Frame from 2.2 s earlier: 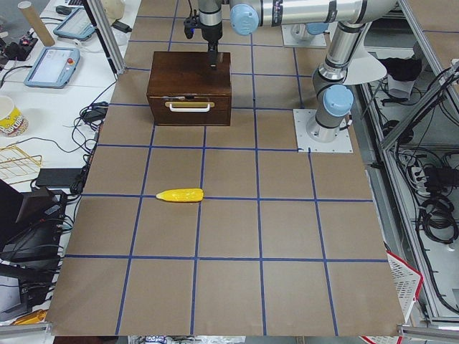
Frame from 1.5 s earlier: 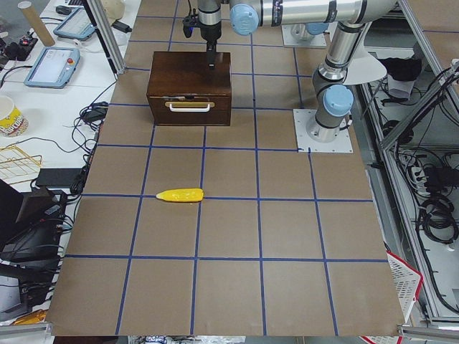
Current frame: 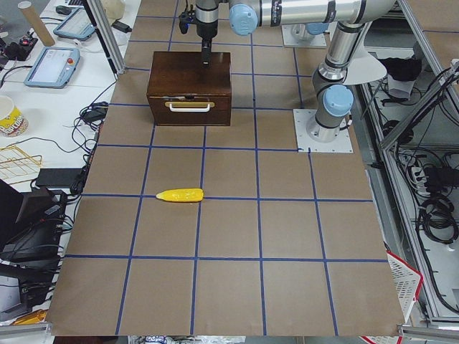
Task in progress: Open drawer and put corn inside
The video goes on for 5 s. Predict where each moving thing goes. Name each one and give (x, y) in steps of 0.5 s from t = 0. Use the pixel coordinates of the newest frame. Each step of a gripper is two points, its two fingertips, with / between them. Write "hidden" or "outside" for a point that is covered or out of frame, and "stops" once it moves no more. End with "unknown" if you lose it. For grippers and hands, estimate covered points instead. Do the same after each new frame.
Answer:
robot's left gripper: (206, 67)/(208, 53) (204, 67)/(206, 53) (202, 70)/(203, 55) (201, 74)/(202, 59) (198, 89)/(198, 73) (193, 105)/(194, 87) (188, 118)/(189, 98) (186, 123)/(187, 103) (186, 125)/(188, 105) (189, 126)/(190, 106) (189, 127)/(191, 108)

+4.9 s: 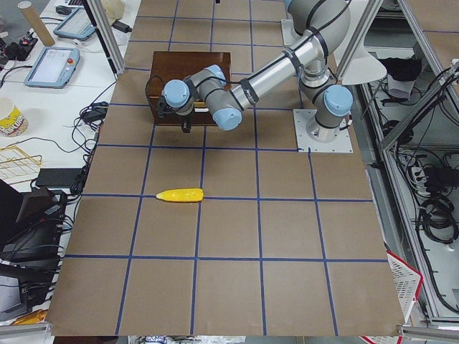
wooden drawer with white handle: (189, 105) (189, 105) (189, 105) (189, 107) (189, 108) (189, 111) (189, 113) (189, 115) stops
robot's left gripper: (189, 127)/(191, 107) (191, 129)/(192, 110) (191, 130)/(192, 111) (190, 132)/(191, 113) (190, 137)/(191, 118) (188, 141)/(190, 121) (189, 145)/(190, 125) (188, 147)/(189, 127) (186, 149)/(188, 129) (186, 153)/(188, 132) (186, 154)/(188, 134)

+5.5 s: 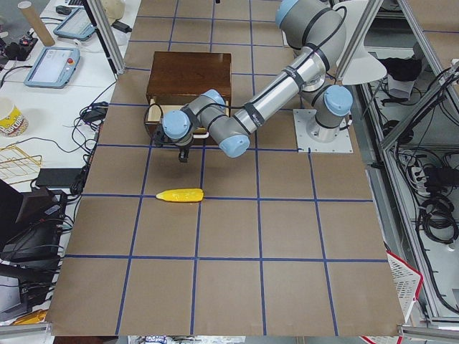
yellow corn cob: (181, 195) (181, 195) (181, 195) (181, 195) (181, 195) (181, 195) (181, 195) (181, 195) (181, 194) (176, 184) (172, 154)
robot's left gripper: (186, 156)/(189, 135) (186, 157)/(188, 137) (184, 156)/(186, 135) (178, 166)/(180, 144) (181, 185)/(181, 165) (181, 195)/(182, 175) (183, 198)/(184, 179) (183, 202)/(184, 184) (183, 198)/(183, 189) (178, 190)/(179, 182) (175, 161)/(175, 154)

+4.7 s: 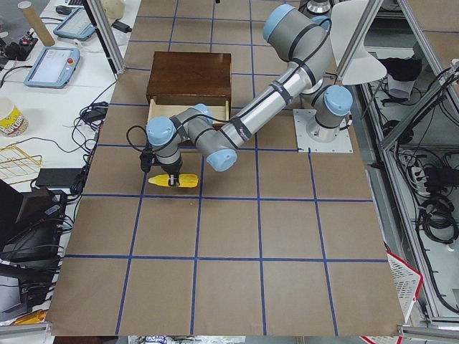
yellow corn cob: (175, 181) (171, 142) (174, 129) (177, 119) (180, 111) (181, 114) (183, 116) stops
robot's left gripper: (177, 184)/(178, 176) (173, 146)/(174, 141) (173, 111)/(174, 106) (180, 107)/(180, 103) (182, 114)/(183, 109) (184, 117)/(185, 113) (184, 120)/(185, 105) (185, 114)/(186, 96) (184, 87)/(187, 71) (190, 66)/(195, 51) (200, 61)/(205, 47)

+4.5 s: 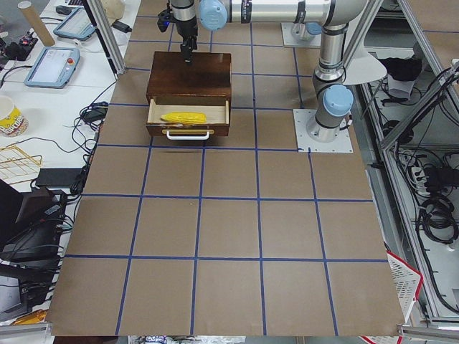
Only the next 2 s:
robot's left gripper: (190, 65)/(195, 51) (200, 61)/(205, 47) (210, 60)/(213, 46) stops

